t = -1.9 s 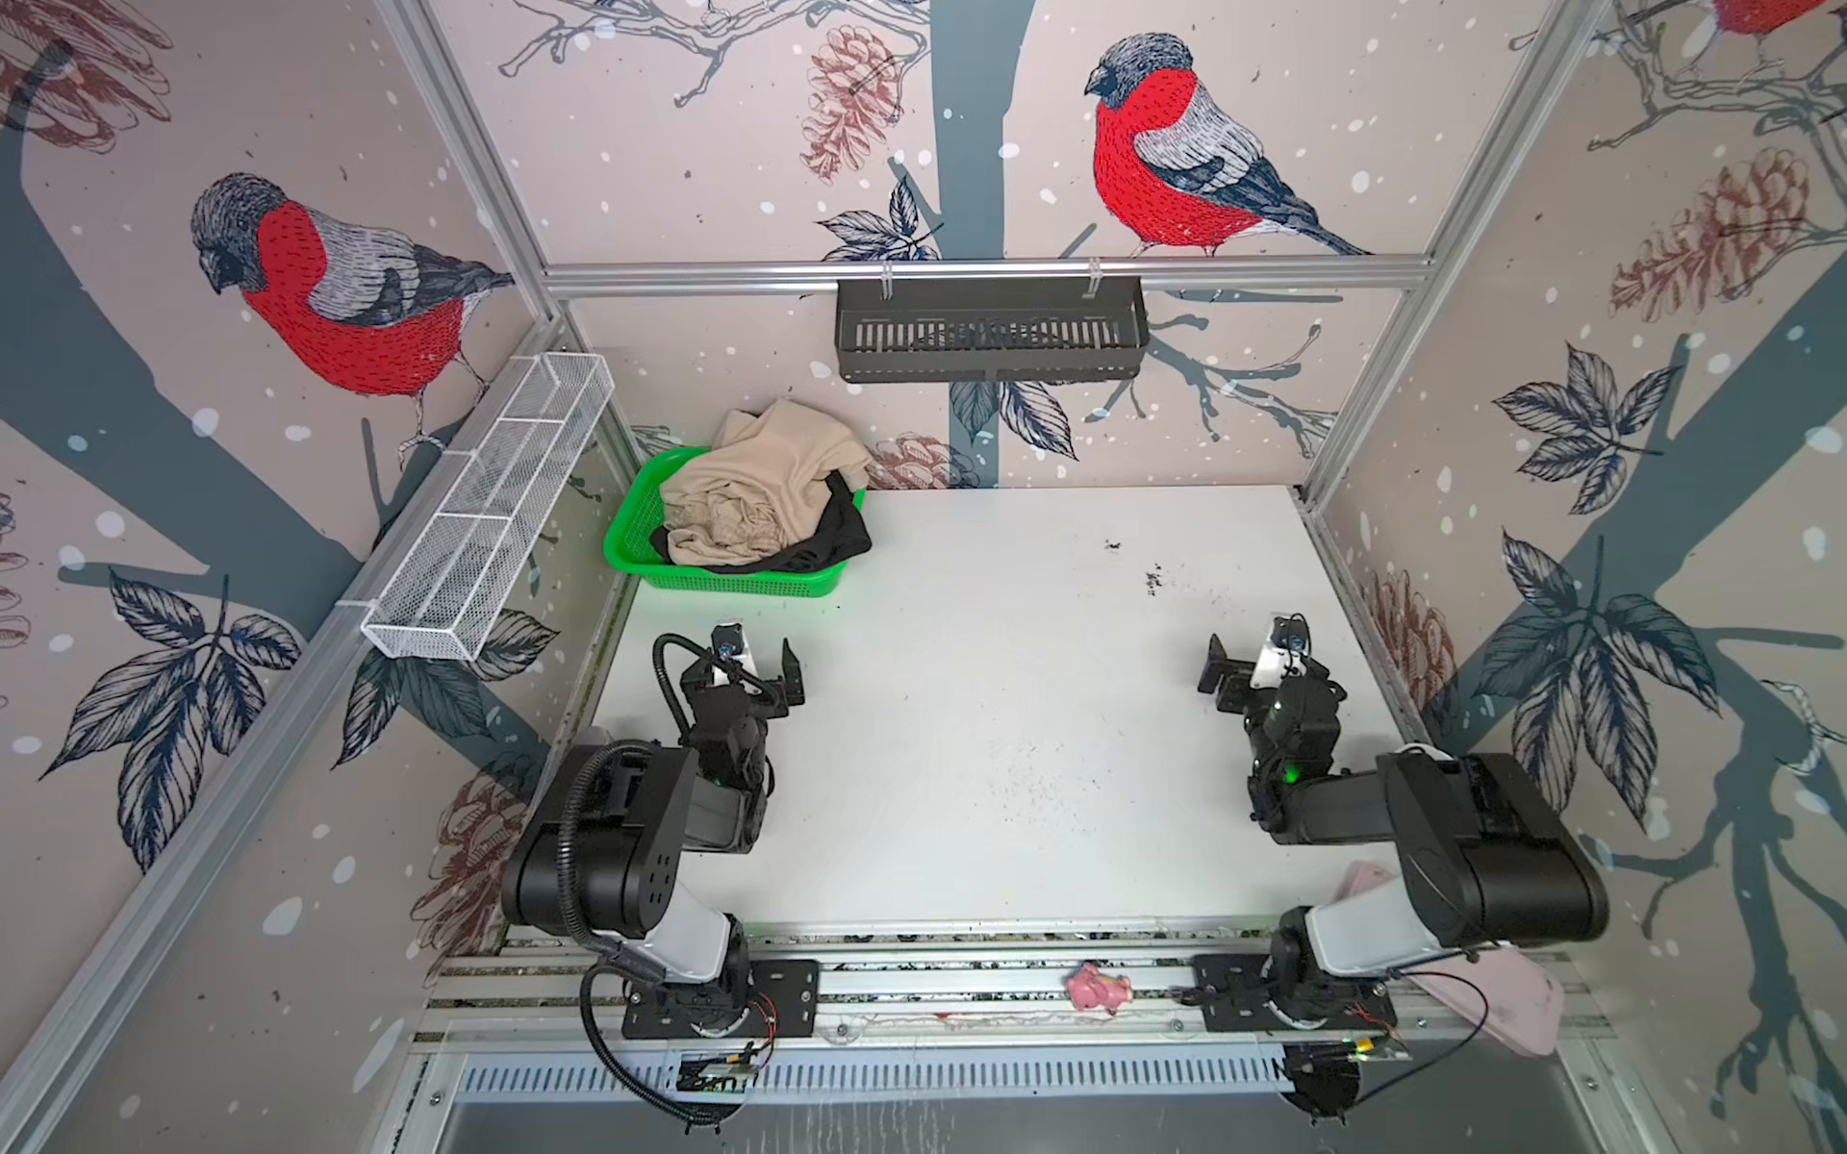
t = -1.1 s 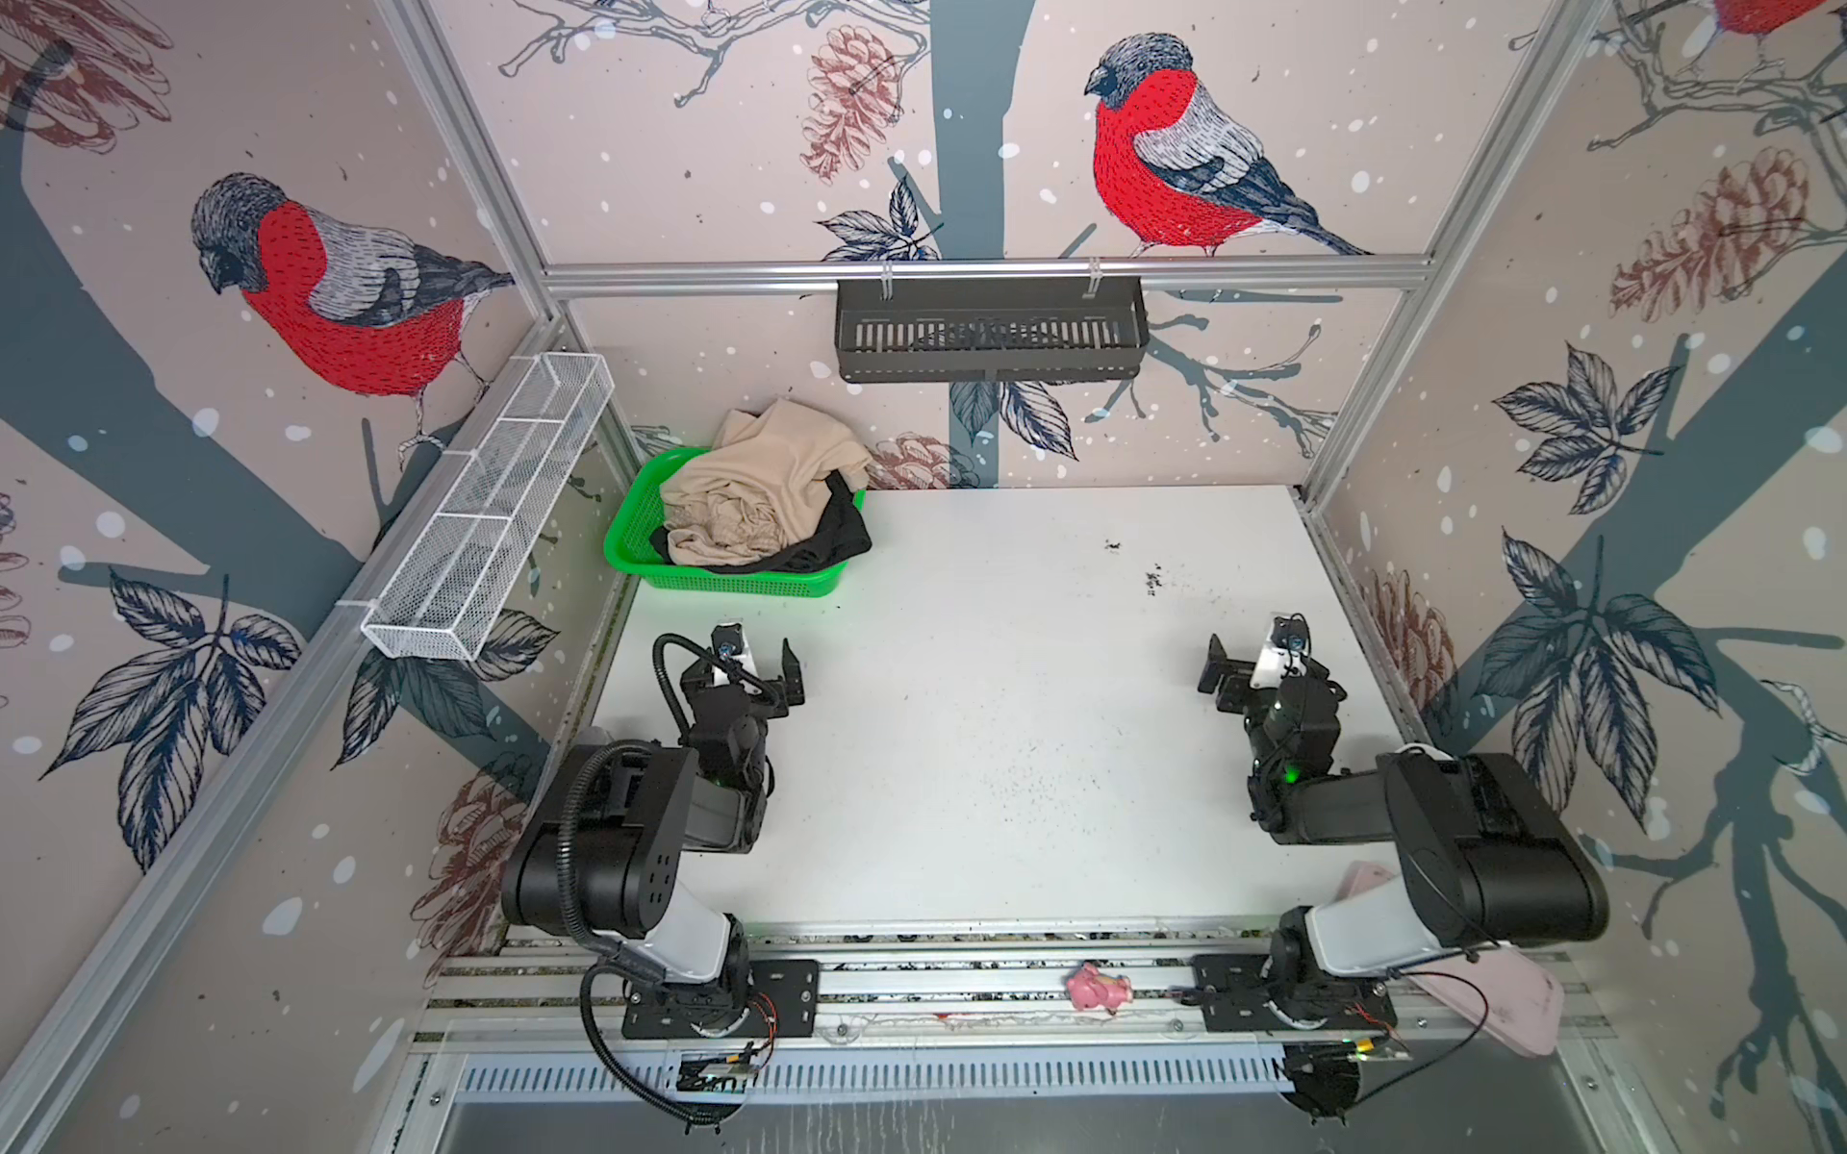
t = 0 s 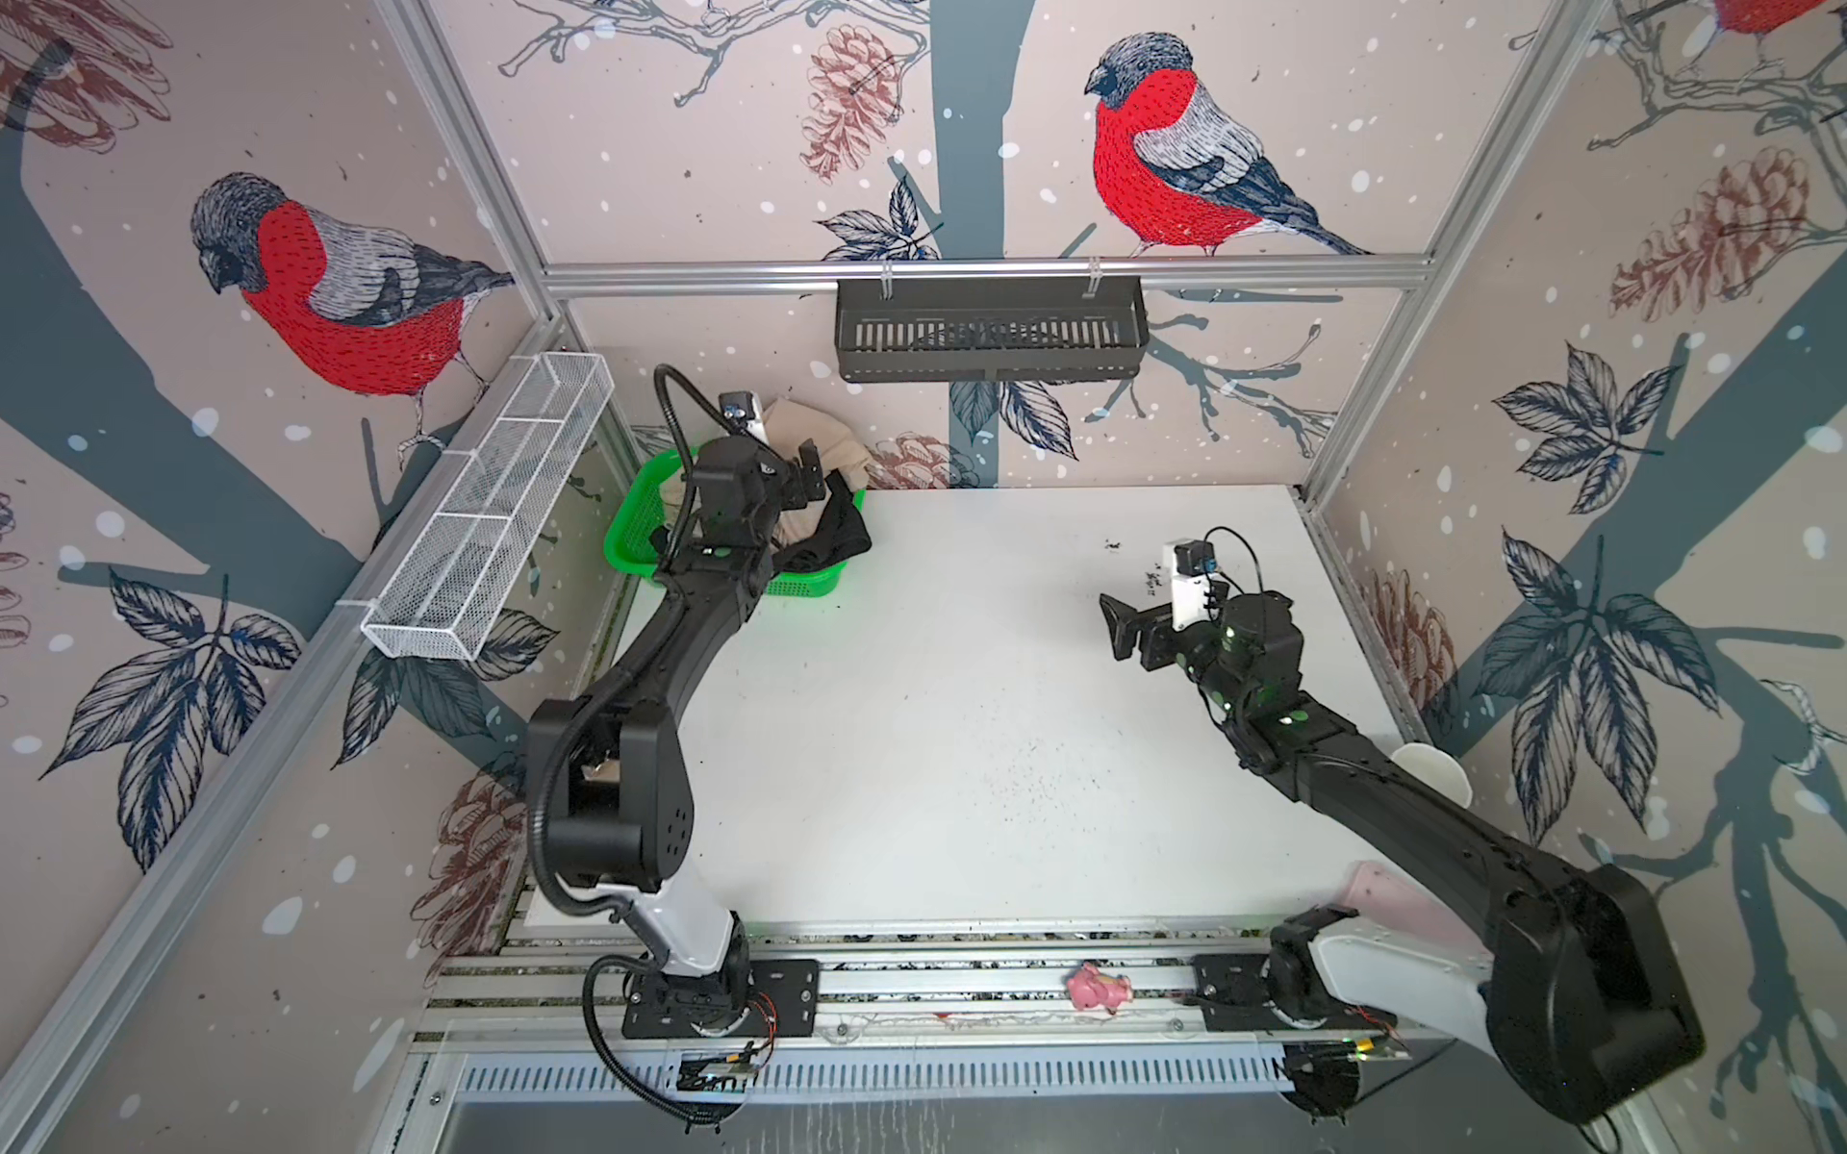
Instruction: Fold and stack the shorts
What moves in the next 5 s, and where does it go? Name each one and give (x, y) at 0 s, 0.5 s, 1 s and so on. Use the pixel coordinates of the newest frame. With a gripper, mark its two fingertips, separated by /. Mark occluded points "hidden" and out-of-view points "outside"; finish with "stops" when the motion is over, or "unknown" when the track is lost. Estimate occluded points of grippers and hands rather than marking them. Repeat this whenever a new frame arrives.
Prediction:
beige drawstring shorts: (762, 485) (762, 485) (762, 485) (775, 479) (905, 481) (974, 618) (982, 654) (974, 650) (970, 645) (1014, 643) (1030, 643)
robot's left gripper: (737, 449)/(807, 443) (758, 473)/(820, 472) (780, 492)/(798, 491) (767, 423)/(768, 423) (859, 342)/(861, 343) (955, 552)/(957, 553) (932, 594)/(934, 595) (859, 544)/(926, 547) (740, 621)/(812, 602) (765, 636)/(832, 618) (752, 628)/(820, 610)
robot's right gripper: (1105, 597)/(1172, 578) (1097, 643)/(1158, 617) (1115, 653)/(1178, 634) (1118, 646)/(1178, 631) (1108, 617)/(1165, 597) (1115, 648)/(1174, 628) (1100, 682)/(1161, 673) (994, 703)/(1054, 672) (943, 677)/(981, 655) (1100, 637)/(1135, 635) (984, 683)/(1033, 644)

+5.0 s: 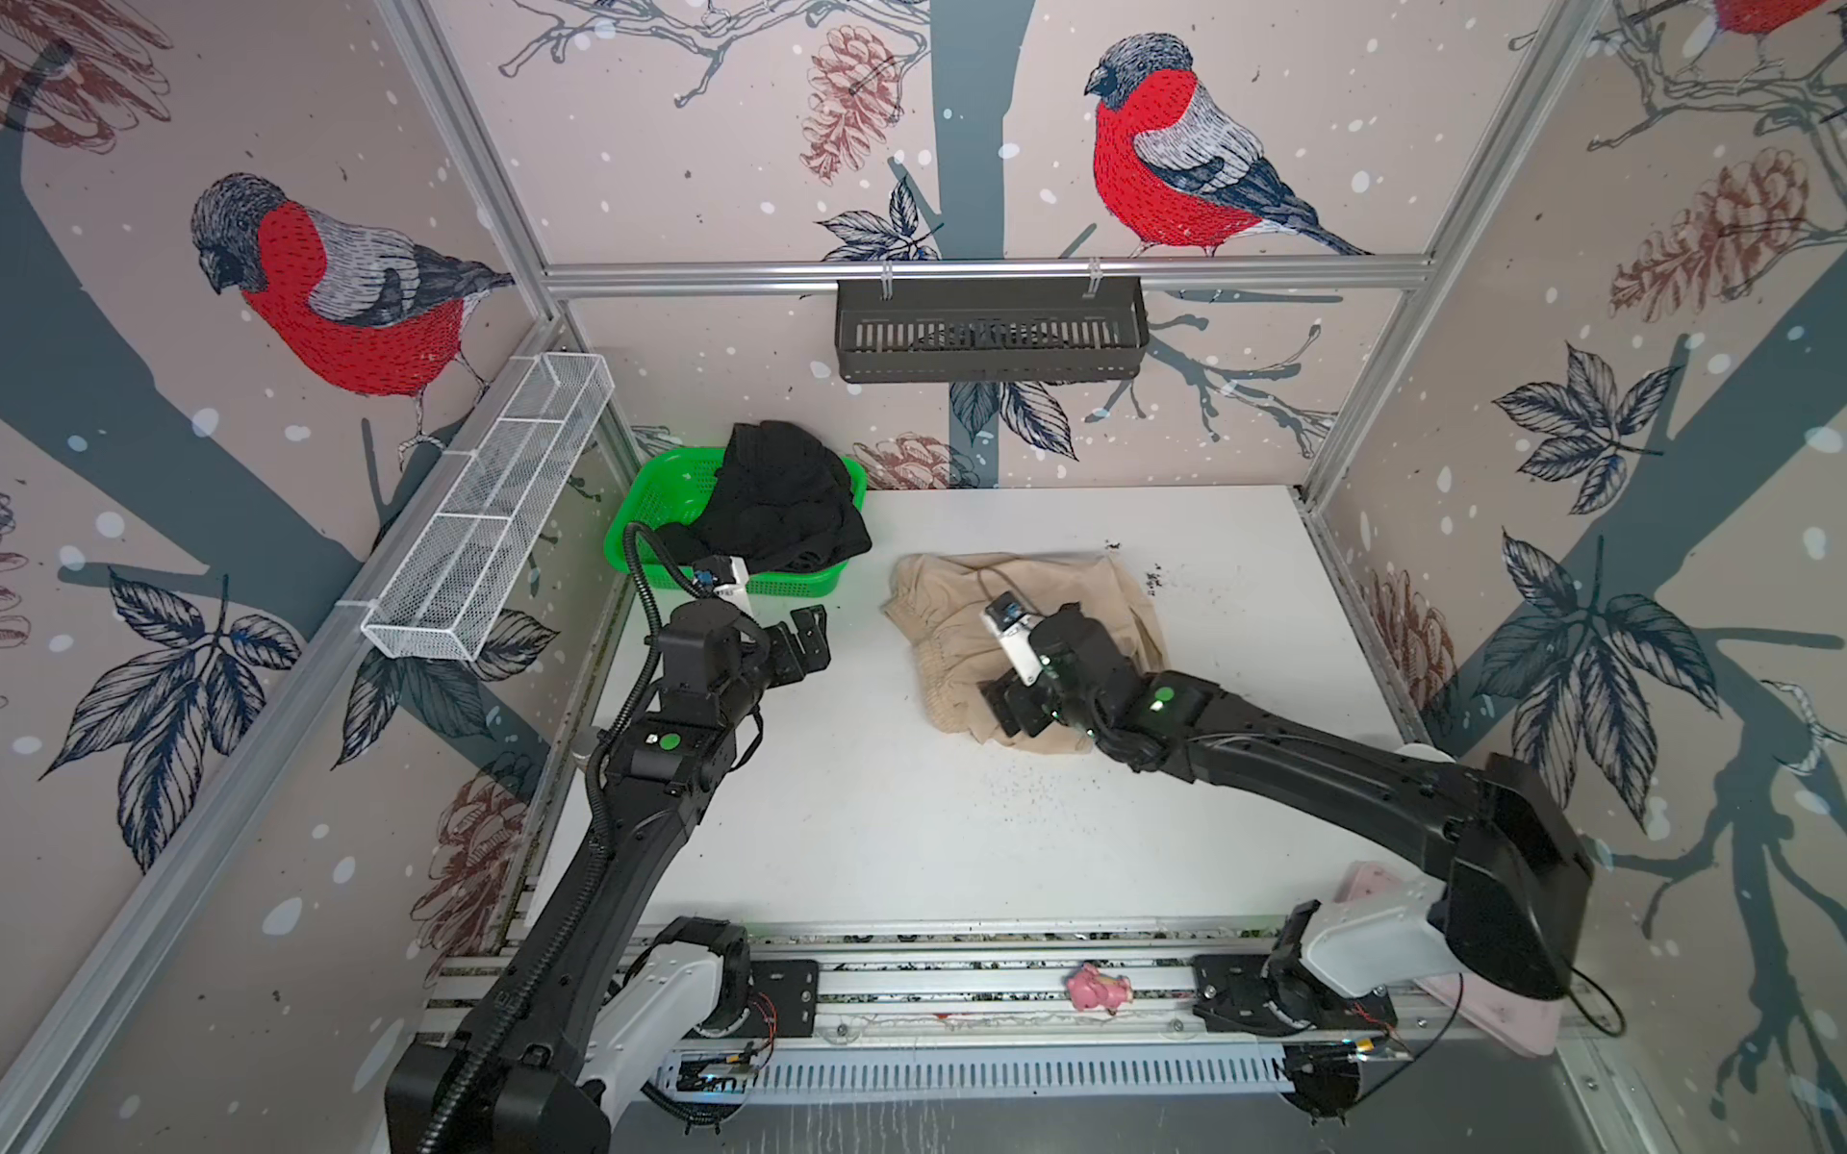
beige drawstring shorts: (1030, 643) (1030, 634) (1030, 632) (1026, 653) (1031, 658) (1038, 658) (1056, 652) (1063, 652) (1068, 653) (1058, 660) (1033, 672)
robot's left gripper: (752, 628)/(820, 610) (736, 639)/(804, 616) (743, 657)/(810, 634) (790, 660)/(846, 643) (836, 682)/(889, 673) (860, 693)/(924, 709) (894, 695)/(952, 738) (889, 682)/(932, 724) (924, 674)/(928, 677) (928, 614)/(932, 616) (901, 623)/(904, 624)
robot's right gripper: (984, 684)/(1033, 644) (926, 763)/(947, 706) (954, 724)/(969, 687) (942, 684)/(943, 681) (986, 687)/(987, 685) (1015, 648)/(1015, 646) (1034, 630)/(1034, 628) (1040, 629)/(1040, 628) (1040, 631)/(1040, 629) (1051, 610)/(1075, 591) (1046, 671)/(1092, 633)

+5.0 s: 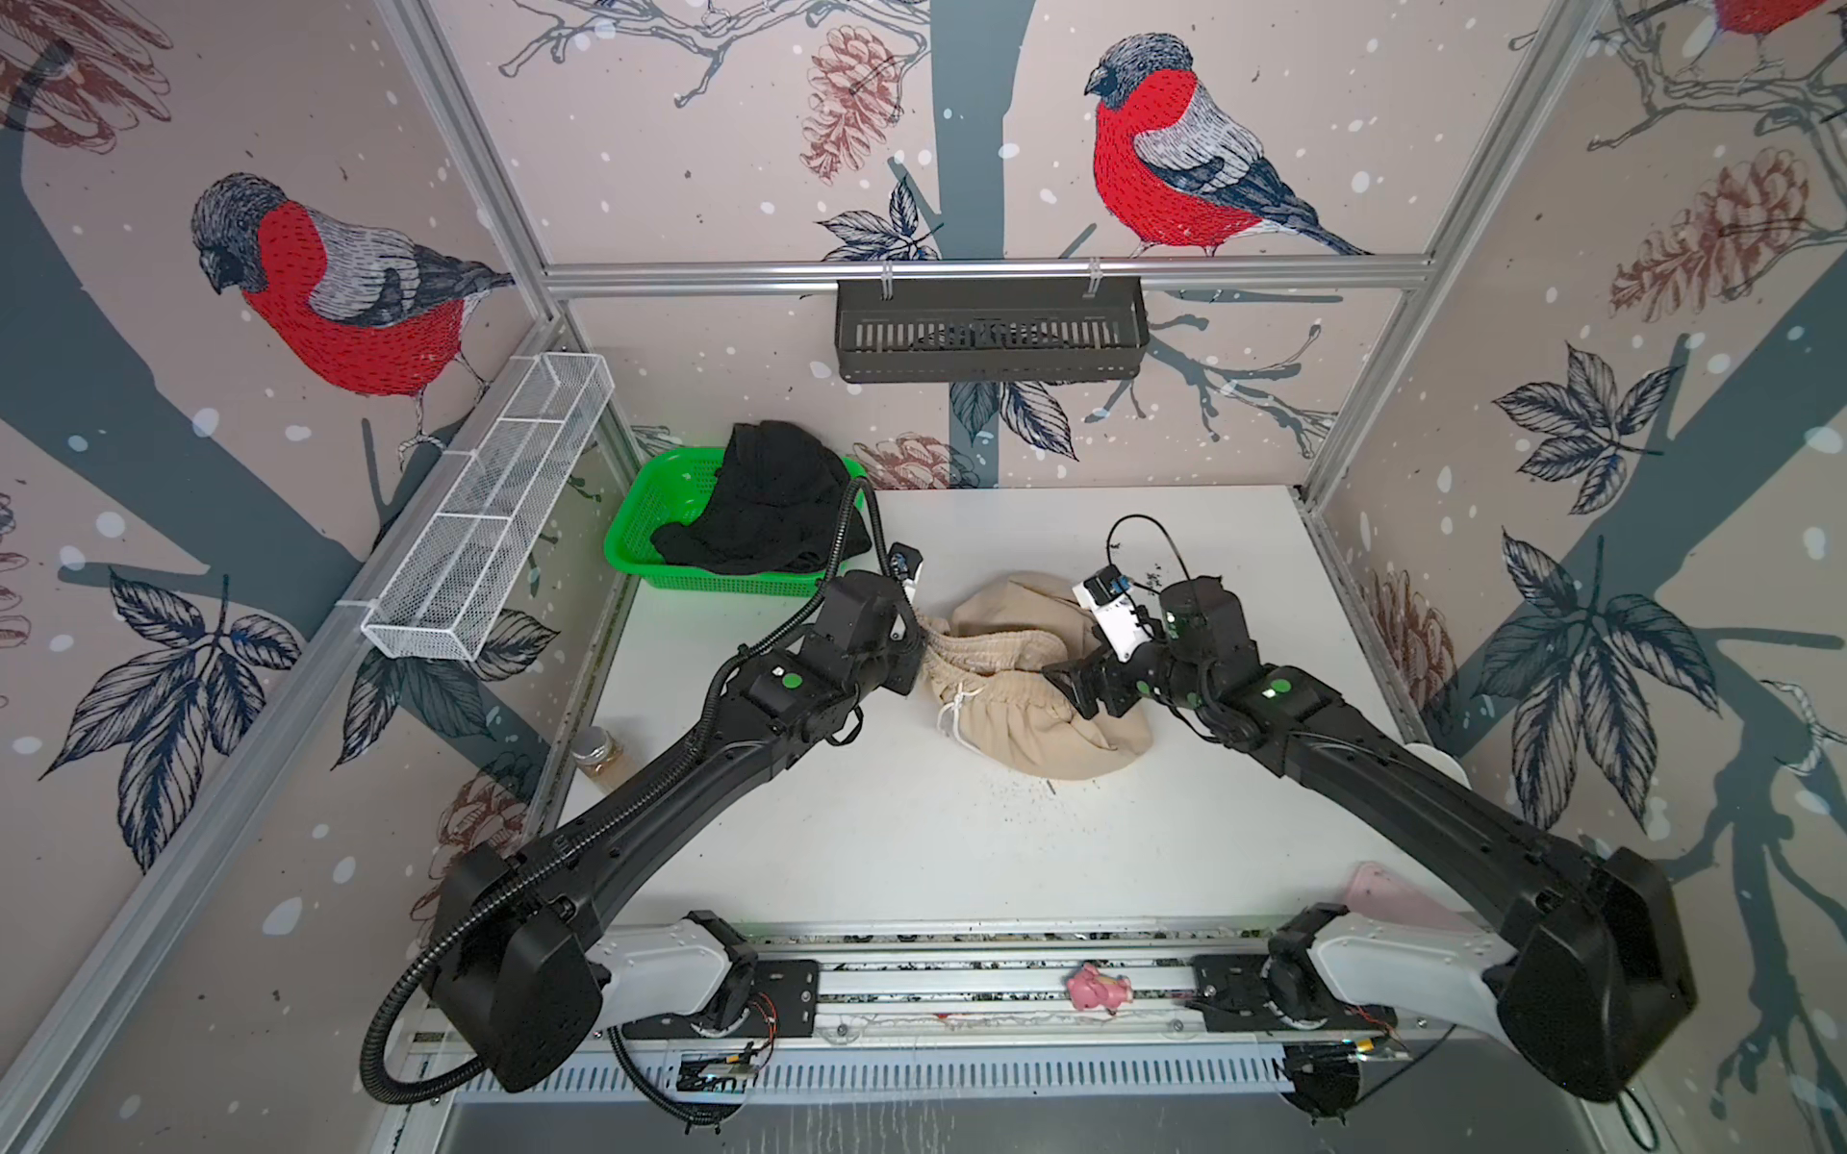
beige drawstring shorts: (1033, 672) (1033, 663) (1033, 654) (1030, 640) (1026, 626) (1059, 633) (1055, 680) (1046, 675) (1026, 668) stops
robot's left gripper: (901, 623)/(904, 624) (898, 622)/(902, 623) (889, 608)/(892, 609) (911, 491)/(916, 493) (867, 501)/(872, 503) (839, 527)/(844, 530) (893, 486)/(898, 488) (932, 491)/(935, 492) (916, 464)/(965, 481) (905, 568)/(967, 585) (946, 744)/(1006, 772)
robot's right gripper: (1046, 671)/(1092, 633) (1040, 704)/(1076, 673) (1070, 647)/(1073, 645) (1141, 530)/(1145, 528) (1182, 526)/(1187, 524) (1274, 572)/(1277, 566) (1219, 513)/(1224, 511) (1189, 522)/(1193, 521) (1129, 497)/(1162, 490) (1132, 586)/(1178, 587) (1143, 724)/(1193, 737)

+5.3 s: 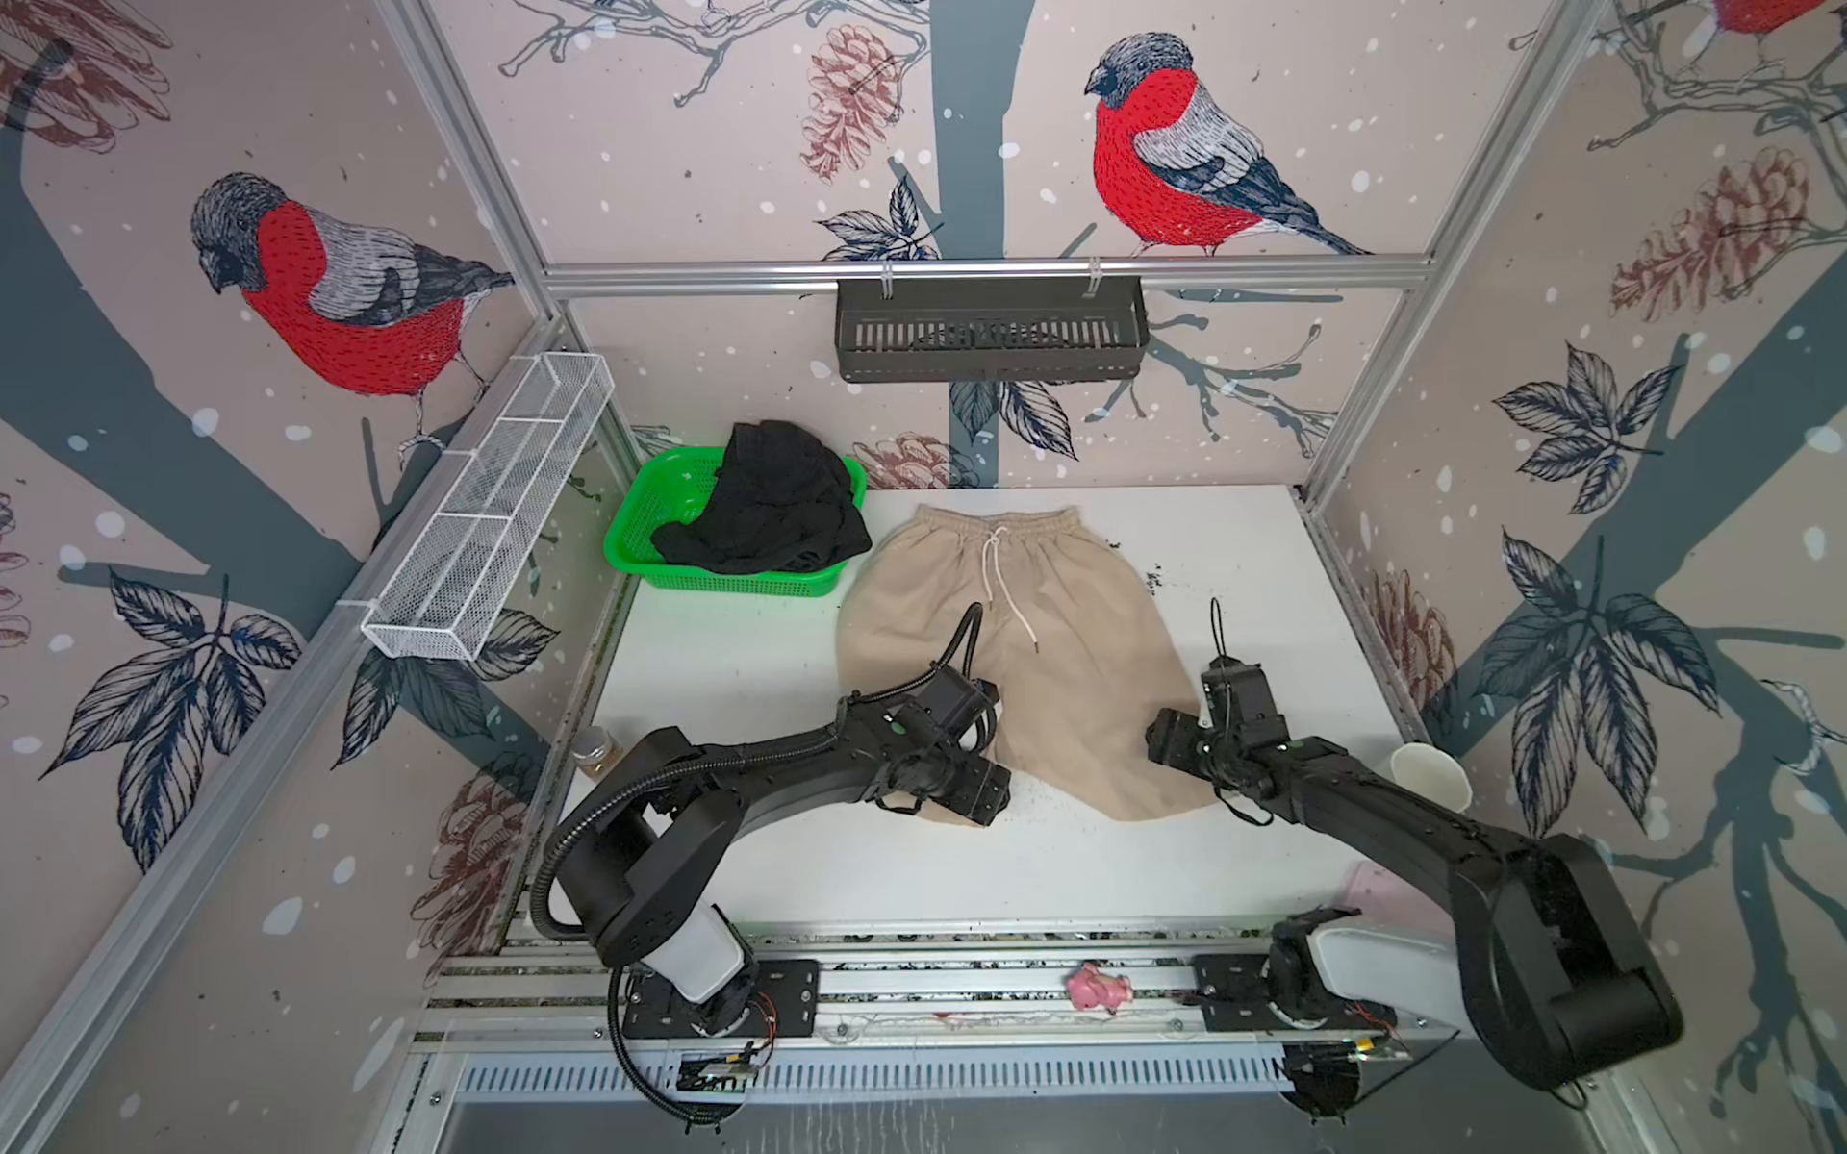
robot's left gripper: (956, 778)/(1006, 802) (1043, 792)/(1051, 796) (1001, 671)/(1064, 692) (849, 723)/(917, 720) (854, 736)/(921, 735) (919, 767)/(984, 794) (891, 742)/(962, 751) (899, 755)/(945, 762) (890, 770)/(940, 777) (903, 763)/(905, 763) (867, 788)/(924, 811)
robot's right gripper: (1149, 734)/(1199, 751) (1165, 695)/(1214, 716) (1125, 694)/(1177, 699) (1033, 824)/(1074, 812) (1010, 763)/(1012, 763) (1009, 682)/(1010, 682) (1011, 667)/(1013, 667) (1029, 666)/(1031, 666) (1035, 661)/(1037, 661) (1045, 681)/(1046, 681) (1079, 790)/(1104, 792)

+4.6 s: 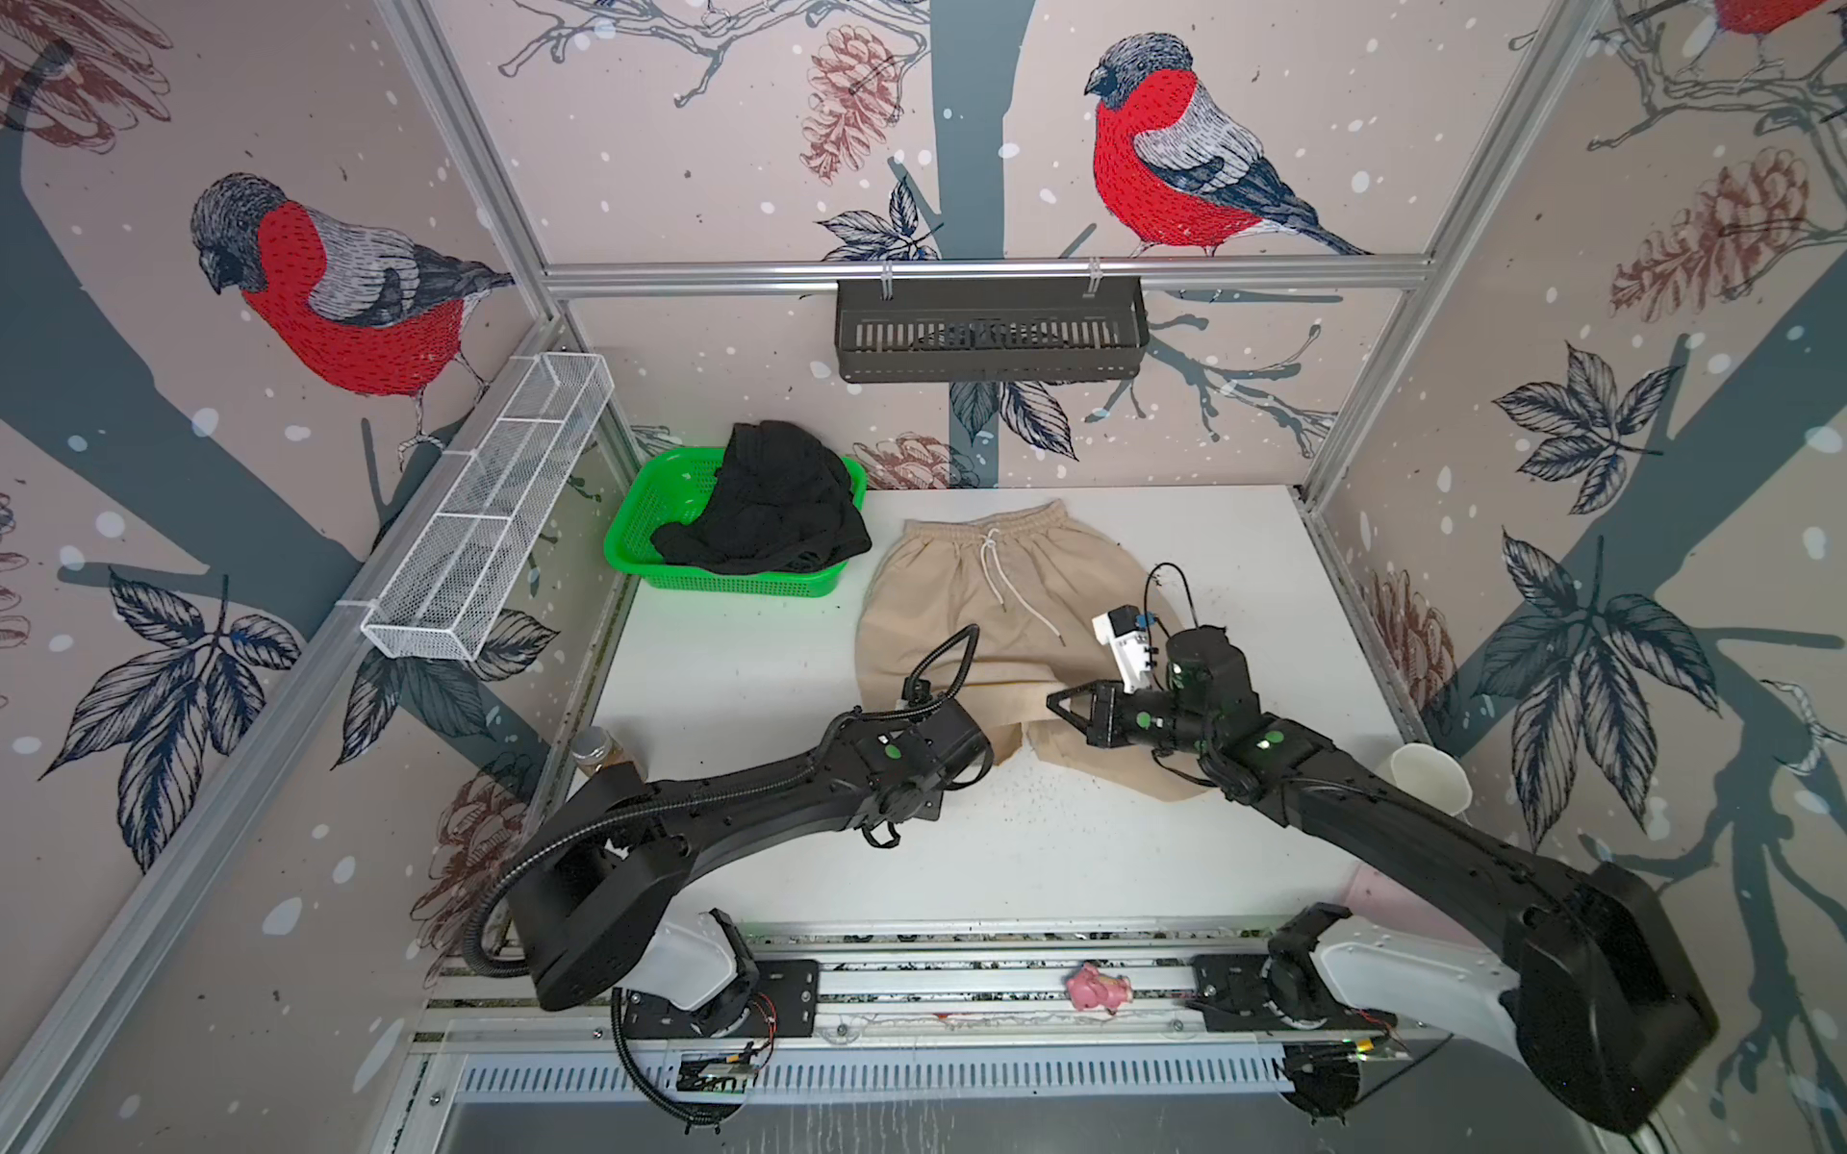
beige drawstring shorts: (1030, 646) (1030, 663) (1030, 669) (1028, 669) (1030, 653) (1037, 651) (1043, 652) (1052, 652) (1076, 654) stops
robot's left gripper: (899, 776)/(901, 776) (864, 775)/(936, 803) (931, 721)/(995, 757) (988, 782)/(1040, 826) (1067, 776)/(1119, 819) (1011, 679)/(1072, 710) (937, 746)/(997, 772) (1012, 775)/(1071, 805) (953, 638)/(1020, 653) (984, 546)/(1035, 581) (969, 562)/(1016, 590)
robot's right gripper: (1049, 700)/(1050, 700) (1082, 786)/(1114, 789) (1135, 726)/(1176, 742) (1126, 709)/(1168, 726) (1092, 615)/(1130, 629) (1173, 676)/(1217, 699) (1110, 734)/(1157, 748) (1119, 768)/(1132, 771) (1188, 740)/(1197, 745) (1172, 701)/(1211, 717) (1121, 746)/(1166, 758)

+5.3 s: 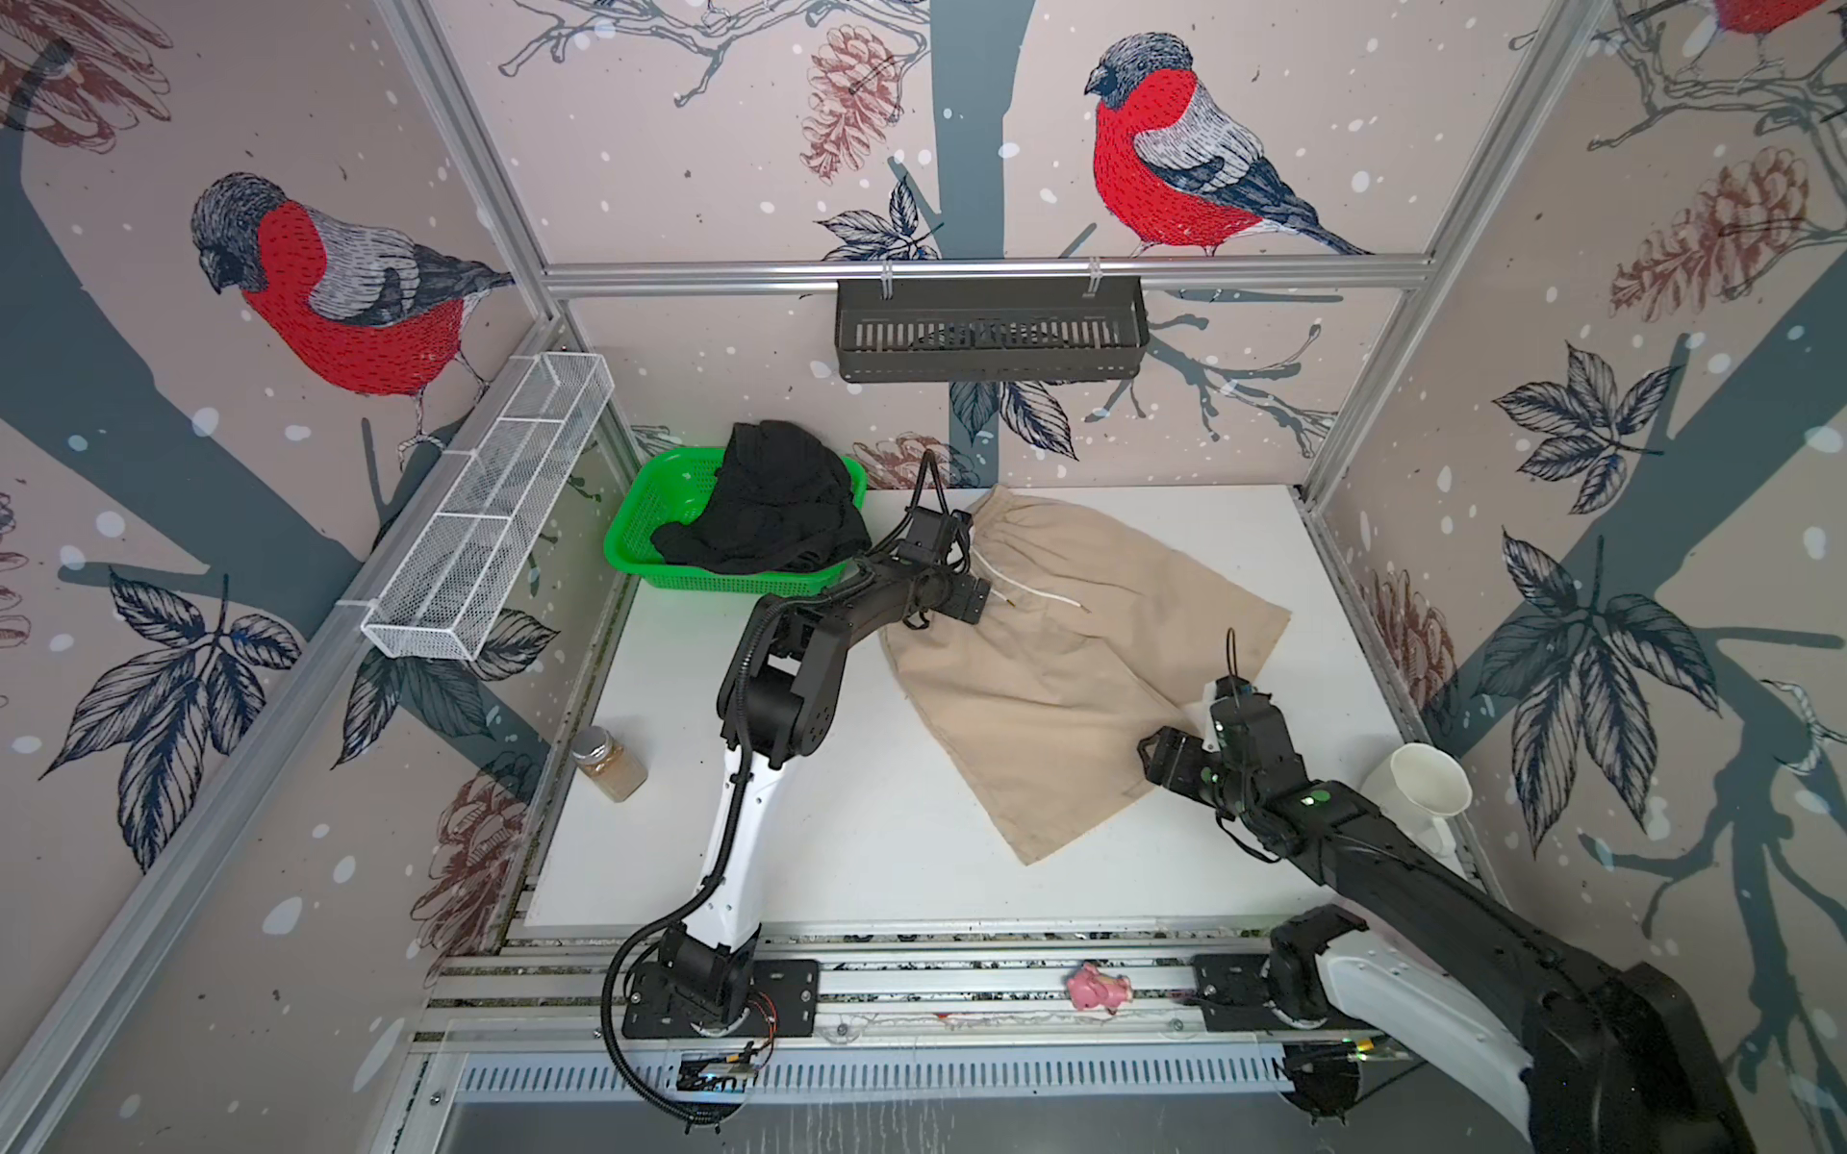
robot's left gripper: (934, 579)/(985, 598) (896, 616)/(952, 621) (903, 622)/(958, 627) (906, 633)/(961, 635) (919, 665)/(975, 664) (918, 655)/(974, 656) (915, 656)/(972, 660) (913, 654)/(970, 659) (905, 624)/(963, 630) (889, 583)/(947, 593) (859, 644)/(919, 647)
robot's right gripper: (1141, 746)/(1188, 765) (1193, 683)/(1235, 710) (1194, 652)/(1232, 678) (1203, 639)/(1205, 640) (1219, 574)/(1220, 575) (1214, 591)/(1217, 591) (1177, 557)/(1190, 559) (1227, 587)/(1271, 602) (1207, 644)/(1246, 658) (1126, 749)/(1159, 757) (1190, 721)/(1224, 737)

